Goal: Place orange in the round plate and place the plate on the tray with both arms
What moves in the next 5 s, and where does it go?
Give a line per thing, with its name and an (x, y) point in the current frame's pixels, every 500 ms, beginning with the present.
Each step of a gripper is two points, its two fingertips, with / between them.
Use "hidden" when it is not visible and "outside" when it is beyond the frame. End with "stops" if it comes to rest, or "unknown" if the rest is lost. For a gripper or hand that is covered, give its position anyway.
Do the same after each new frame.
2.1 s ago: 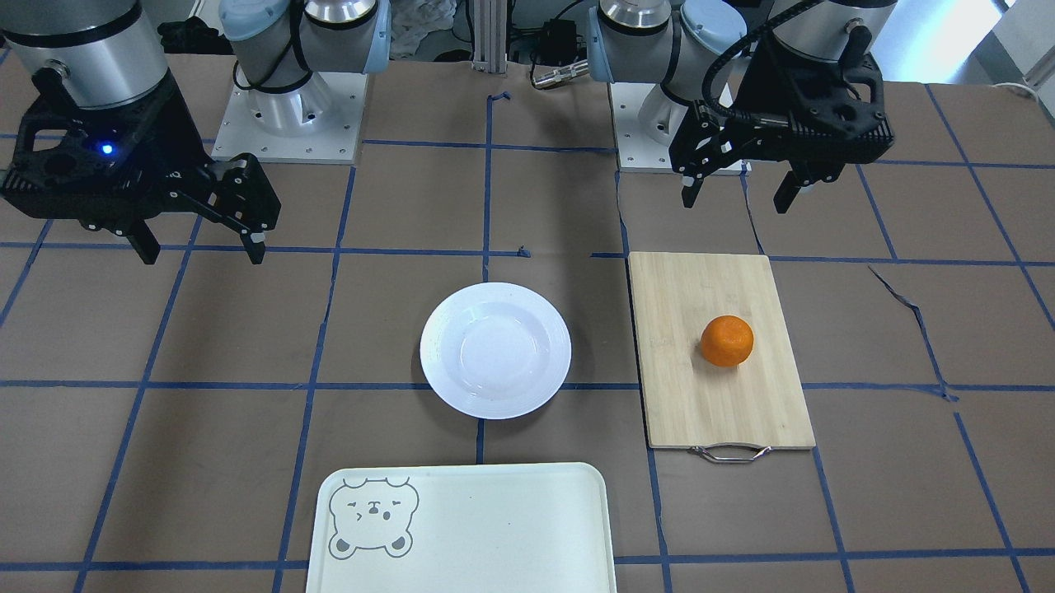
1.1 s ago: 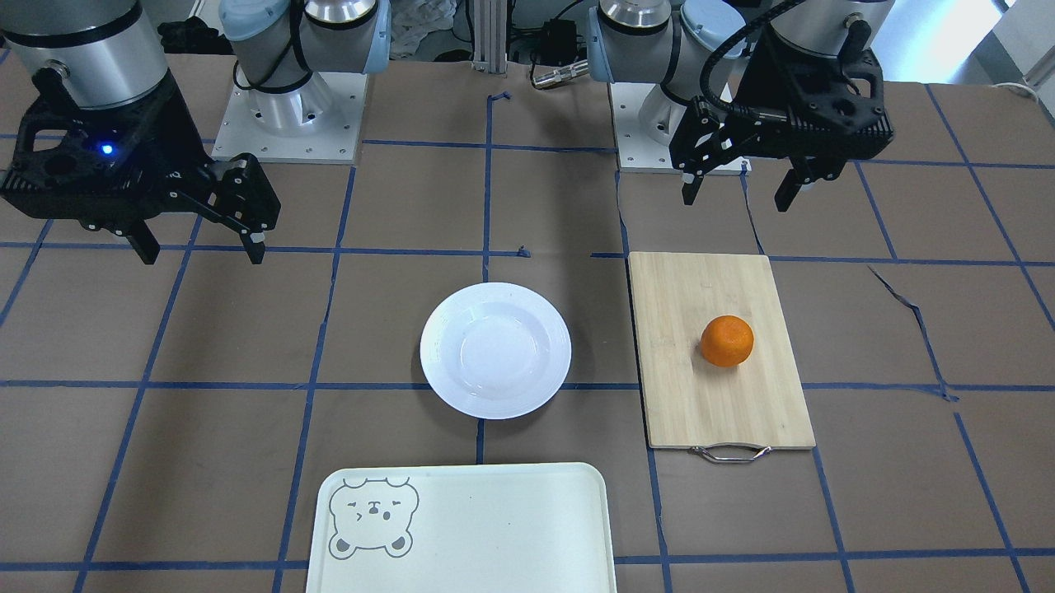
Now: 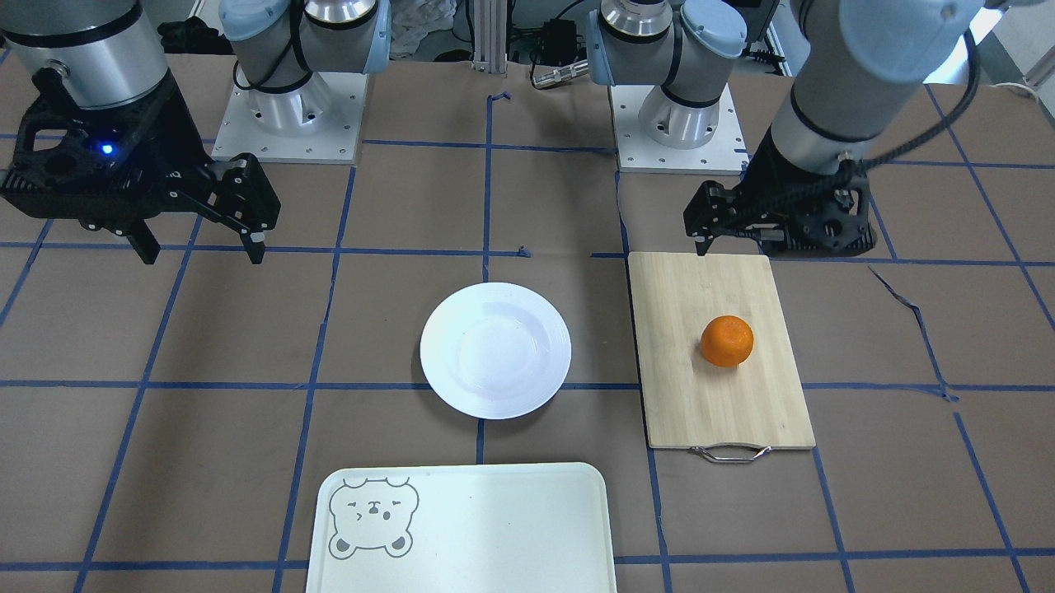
orange: (727, 341) (727, 341) (726, 344) (724, 349) (671, 352) (580, 354) (512, 356) (504, 356) stops
robot's left gripper: (780, 243)/(704, 246) (780, 302)/(715, 307) (764, 329)/(707, 333) (759, 332)/(704, 335) (731, 349)/(686, 351) (615, 335)/(570, 341) (531, 337)/(488, 345) (537, 328)/(480, 338) (610, 319)/(546, 335) (680, 248)/(603, 254) (696, 206)/(616, 211)
robot's right gripper: (256, 257)/(159, 257) (256, 257)/(159, 257) (256, 257)/(159, 257) (256, 257)/(160, 257) (255, 257)/(159, 257) (254, 264)/(156, 265) (244, 274)/(146, 275) (271, 290)/(176, 292) (328, 324)/(249, 326) (411, 353)/(353, 360) (446, 352)/(398, 363)

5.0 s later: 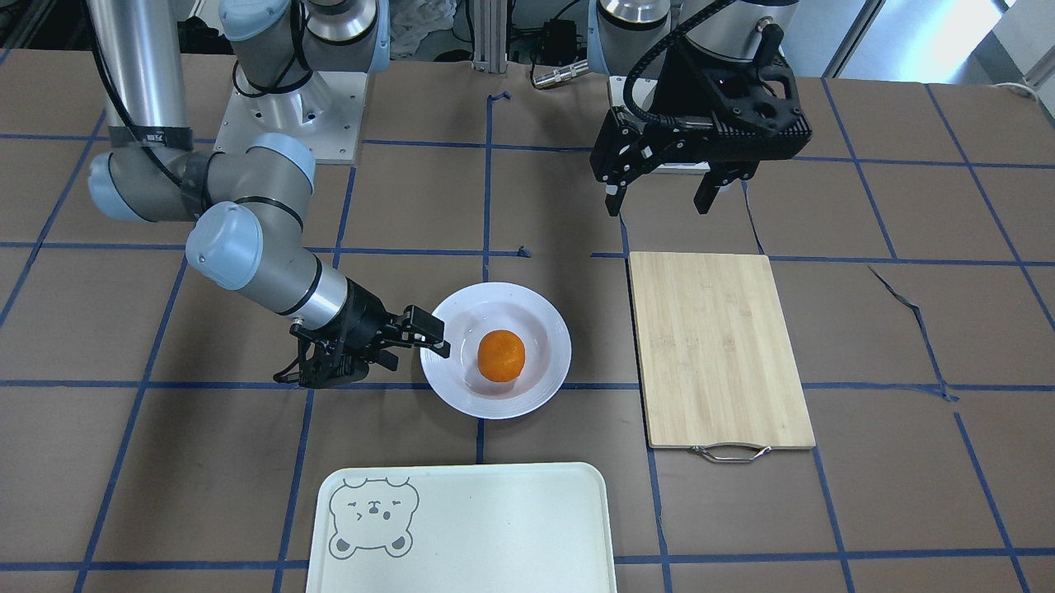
orange: (501, 356) (501, 356) (504, 362) (506, 369) (509, 376) (497, 468) (485, 560) (488, 568) stops
white round plate: (495, 351) (495, 351) (497, 355) (500, 359) (503, 364) (492, 449) (481, 534) (469, 561) (460, 580) stops
robot's left gripper: (696, 206)/(616, 211) (713, 188)/(633, 195) (736, 190)/(656, 196) (738, 183)/(657, 188) stops
robot's right gripper: (446, 352)/(398, 363) (463, 349)/(418, 358) (470, 349)/(429, 356) (458, 355)/(452, 356) (458, 363)/(454, 364) (449, 417)/(445, 417) (428, 532)/(423, 531) (398, 573)/(393, 571) (383, 587)/(354, 578) (269, 591)/(204, 581) (200, 477)/(112, 470)

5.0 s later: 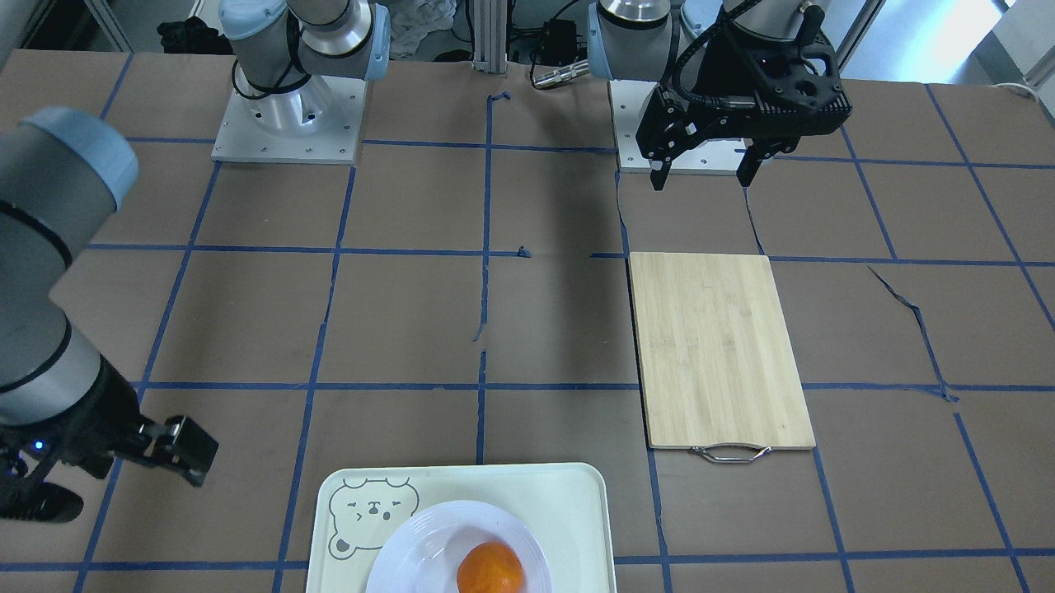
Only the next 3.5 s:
robot's right gripper: (200, 477)/(112, 470) (212, 305)/(111, 301) (240, 270)/(139, 268) (240, 260)/(136, 258) (239, 249)/(134, 247) stops

